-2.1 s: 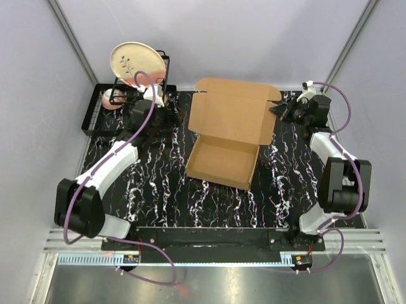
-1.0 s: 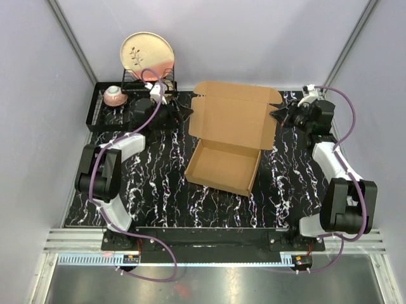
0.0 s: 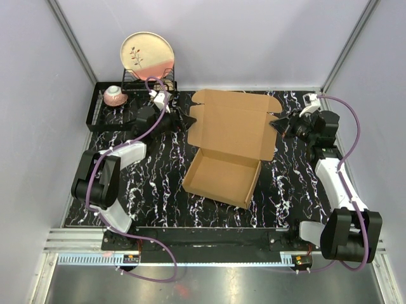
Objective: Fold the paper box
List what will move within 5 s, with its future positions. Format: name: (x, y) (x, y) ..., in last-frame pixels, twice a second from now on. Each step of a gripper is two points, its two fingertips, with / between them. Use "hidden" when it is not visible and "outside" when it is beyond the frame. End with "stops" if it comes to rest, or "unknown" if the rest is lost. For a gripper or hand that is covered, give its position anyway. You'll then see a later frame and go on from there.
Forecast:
brown cardboard box: (229, 148) (226, 153) (226, 153) (224, 155) (222, 156) (222, 160) (224, 166) (225, 168) (226, 167) (227, 173) (231, 175)
robot's left gripper: (184, 116)/(195, 118) (185, 116)/(196, 118) (191, 117)/(195, 118) (191, 116)/(191, 116) (190, 123)/(190, 123) (186, 135)/(186, 135) (189, 145)/(189, 145) (192, 156)/(192, 156) (196, 159)/(196, 159) (196, 165)/(196, 165) (198, 176)/(198, 176)
robot's right gripper: (271, 122)/(271, 122) (268, 126)/(268, 126) (267, 127)/(267, 127) (269, 128)/(269, 128) (264, 134)/(264, 134) (259, 132)/(259, 132) (259, 142)/(259, 142) (259, 151)/(259, 151) (257, 154)/(257, 154) (254, 163)/(261, 164) (255, 165)/(270, 168)

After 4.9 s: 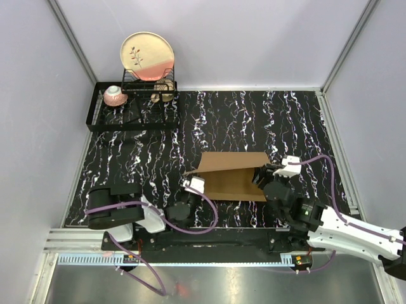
brown cardboard box: (232, 176) (229, 169) (228, 167) (228, 168) (228, 172) stops
robot's left gripper: (199, 175)/(199, 175) (184, 173)/(201, 178) (178, 183)/(197, 189) (155, 162)/(172, 161) (172, 156)/(190, 156) (189, 166)/(205, 167) (196, 169)/(212, 169) (178, 161)/(196, 158) (177, 170)/(195, 166) (187, 168)/(201, 163) (177, 168)/(194, 163)
robot's right gripper: (257, 165)/(270, 167) (252, 169)/(269, 171) (266, 155)/(282, 157) (238, 142)/(238, 142) (236, 173)/(236, 173) (237, 169)/(237, 169) (247, 170)/(247, 170) (254, 154)/(266, 157) (256, 167)/(270, 172) (250, 164)/(261, 169) (256, 157)/(270, 162)

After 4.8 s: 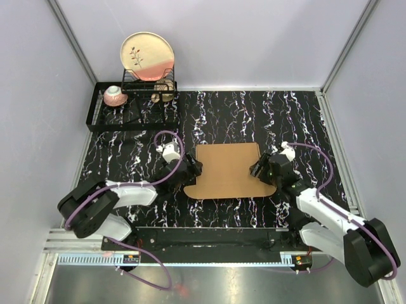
brown cardboard box: (228, 172) (228, 172) (228, 172) (228, 172) (228, 172) (228, 168) (233, 169) (254, 177) (255, 177) (254, 186) (248, 190)
robot's left gripper: (186, 168)/(200, 164) (175, 151)/(193, 148) (208, 196)/(219, 211) (216, 205)/(216, 211) (218, 198)/(219, 204) (215, 184)/(216, 187) (218, 187)/(218, 187) (218, 176)/(218, 176) (223, 192)/(223, 192) (232, 207)/(232, 207) (221, 208)/(221, 208)
robot's right gripper: (252, 167)/(264, 173) (246, 140)/(263, 139) (250, 150)/(268, 149) (250, 152)/(268, 152) (250, 151)/(268, 151) (249, 151)/(267, 151) (249, 150)/(267, 150) (254, 118)/(274, 119) (254, 125)/(274, 125) (258, 143)/(278, 143) (265, 161)/(284, 165)

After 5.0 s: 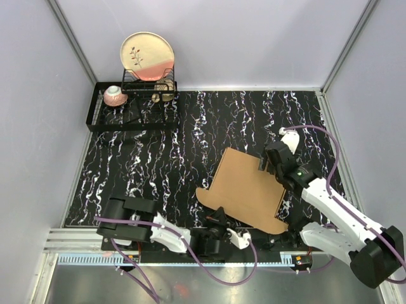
brown cardboard box: (248, 191) (241, 188) (236, 176) (230, 178) (224, 182) (218, 185) (219, 185) (219, 185) (217, 186) stops
robot's left gripper: (221, 208)/(221, 208) (213, 191)/(219, 202) (203, 192)/(214, 200) (190, 192)/(201, 198) (198, 199)/(206, 203) (188, 195)/(193, 197) (178, 190)/(182, 191) (177, 195)/(180, 195) (175, 196)/(178, 197) (170, 198)/(174, 198) (167, 200)/(171, 201)
robot's right gripper: (265, 161)/(284, 164) (256, 167)/(274, 171) (250, 161)/(265, 165) (248, 163)/(263, 168) (240, 162)/(254, 167) (236, 163)/(250, 168) (247, 146)/(252, 147) (228, 189)/(228, 189) (223, 194)/(223, 194) (220, 151)/(223, 151) (209, 164)/(210, 164)

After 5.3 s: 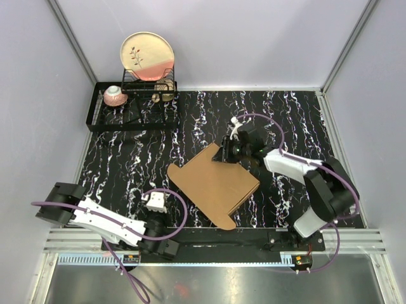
brown cardboard box: (214, 184) (213, 178) (211, 172) (209, 166) (209, 163) (210, 159) (225, 143) stops
robot's left gripper: (166, 200)/(170, 201) (167, 201)/(170, 202) (166, 199)/(170, 200) (164, 196)/(169, 198) (166, 197)/(170, 198) (166, 197)/(171, 199) (166, 197)/(171, 199) (170, 195)/(176, 197) (175, 181)/(183, 181) (191, 129)/(205, 120) (180, 83)/(200, 79)
robot's right gripper: (213, 159)/(216, 159) (224, 174)/(227, 174) (214, 161)/(216, 162) (227, 145)/(227, 145) (230, 147)/(230, 147) (231, 142)/(231, 142) (238, 151)/(238, 151) (244, 151)/(244, 151) (273, 124)/(276, 126) (286, 109)/(291, 112) (290, 108)/(295, 111)

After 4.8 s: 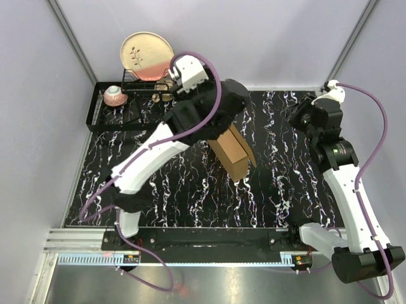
robot's left gripper: (184, 87)/(201, 76) (180, 71)/(200, 73) (185, 109)/(197, 112) (183, 109)/(192, 110) (188, 113)/(196, 113) (194, 111)/(201, 111) (202, 124)/(208, 125) (197, 127)/(204, 127) (198, 119)/(206, 120) (190, 117)/(198, 115) (194, 113)/(202, 111)
robot's right gripper: (288, 108)/(293, 110) (288, 117)/(294, 120) (270, 125)/(283, 126) (285, 136)/(287, 137) (267, 169)/(267, 169) (249, 167)/(249, 167) (247, 161)/(247, 161) (258, 158)/(258, 158) (267, 150)/(267, 151) (262, 170)/(262, 170) (257, 172)/(257, 172)

